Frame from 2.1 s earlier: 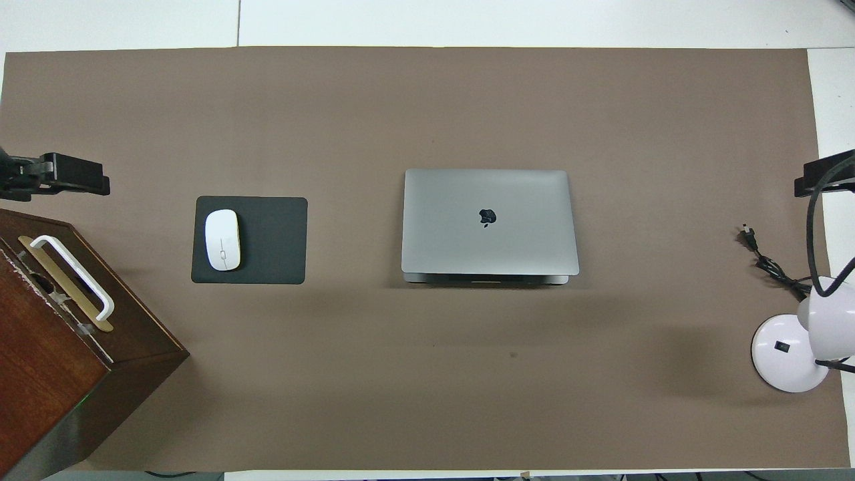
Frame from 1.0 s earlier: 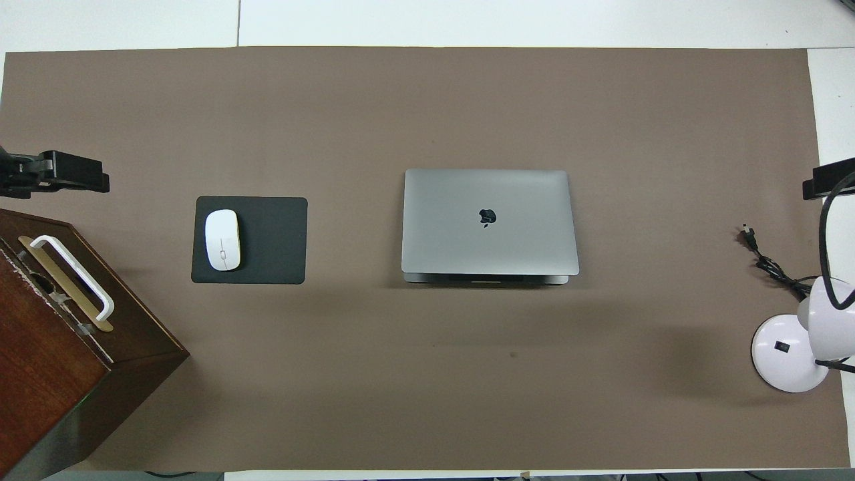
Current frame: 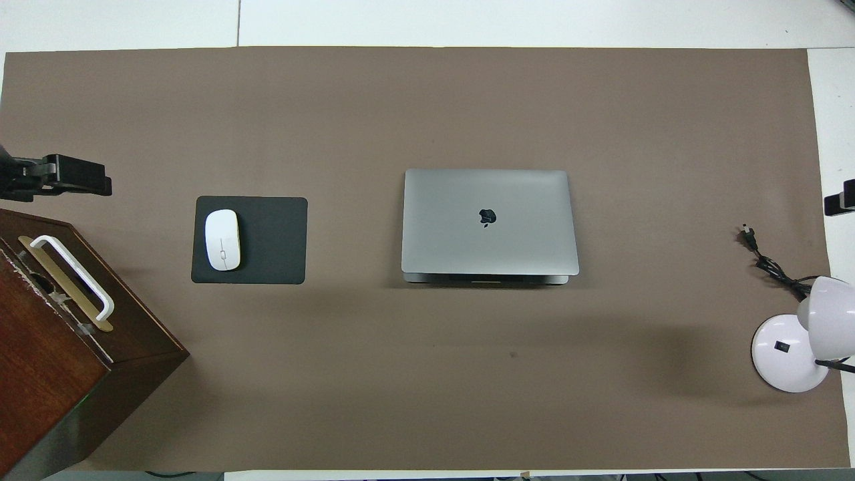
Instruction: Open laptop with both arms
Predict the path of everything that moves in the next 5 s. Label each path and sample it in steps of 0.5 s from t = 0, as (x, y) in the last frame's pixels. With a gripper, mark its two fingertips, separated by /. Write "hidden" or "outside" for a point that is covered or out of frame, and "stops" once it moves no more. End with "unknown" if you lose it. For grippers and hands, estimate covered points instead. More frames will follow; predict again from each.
robot's left gripper: (101, 185)/(27, 192) (102, 186)/(29, 193) (104, 186)/(30, 193) (104, 186)/(31, 192) (104, 183)/(30, 190) (104, 183)/(30, 190) (105, 182)/(46, 192) (144, 204)/(143, 204) (225, 225)/(224, 225) (293, 240)/(292, 239) (343, 257)/(342, 257)
robot's right gripper: outside/(832, 205) outside/(799, 197) (789, 200)/(740, 174) (683, 214)/(648, 175) (617, 249)/(589, 205) (564, 295)/(537, 255) (546, 306)/(521, 266) (530, 303)/(507, 264) (526, 302)/(504, 263) (527, 298)/(505, 260) (528, 293)/(507, 255)

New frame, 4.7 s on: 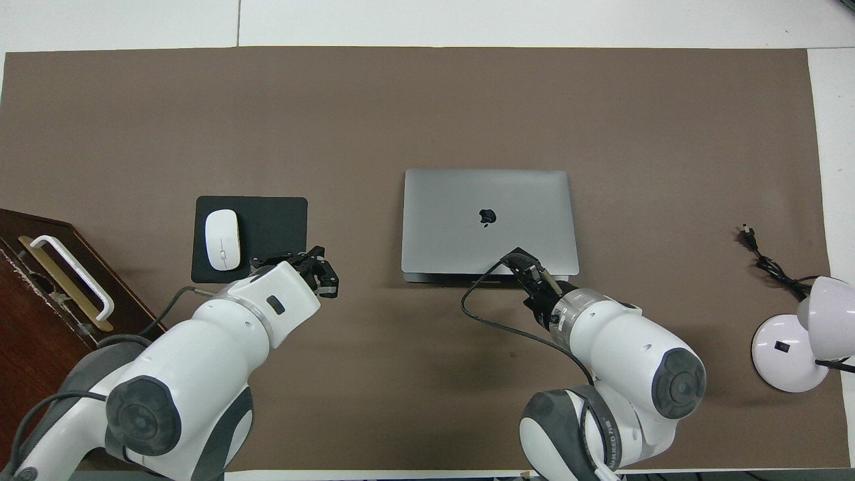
silver laptop: (489, 226) (489, 226) (489, 226) (489, 226) (489, 226) (490, 226) (491, 226) (492, 226) (489, 224) (492, 207) (492, 201)
robot's left gripper: (322, 250)/(321, 250) (364, 267)/(363, 267) (381, 277)/(381, 277) (396, 280)/(395, 280) (411, 265)/(410, 264) stops
robot's right gripper: (527, 297)/(506, 258) (529, 287)/(509, 248) (533, 277)/(514, 237) (535, 272)/(517, 231) (535, 271)/(517, 230) (533, 265)/(515, 224) (527, 246)/(509, 204) (521, 212)/(506, 167) (524, 170)/(512, 122) (530, 138)/(520, 86) (530, 132)/(519, 79)

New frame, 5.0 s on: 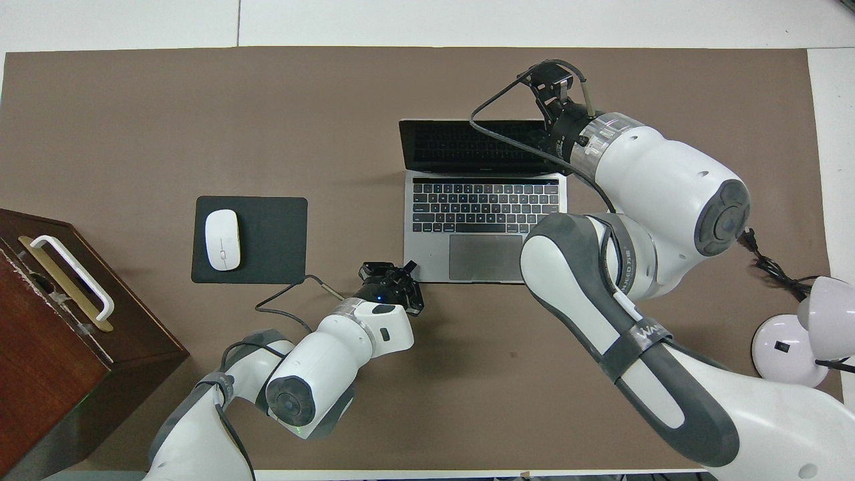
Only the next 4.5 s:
robot's left gripper: (413, 263)/(413, 262) (411, 261)/(411, 260) (404, 243)/(403, 243) (362, 222)/(361, 222) (282, 202)/(281, 202) (226, 206)/(184, 198) (126, 201)/(55, 199) (93, 215)/(18, 214) (103, 232)/(30, 236) (103, 231)/(30, 236)
robot's right gripper: (531, 130)/(522, 77) (520, 131)/(506, 72) (618, 93)/(585, 45) (740, 115)/(689, 98) outside/(791, 152) outside/(805, 204) outside/(809, 204) outside/(802, 196) (845, 217)/(772, 209) (841, 218)/(768, 211)

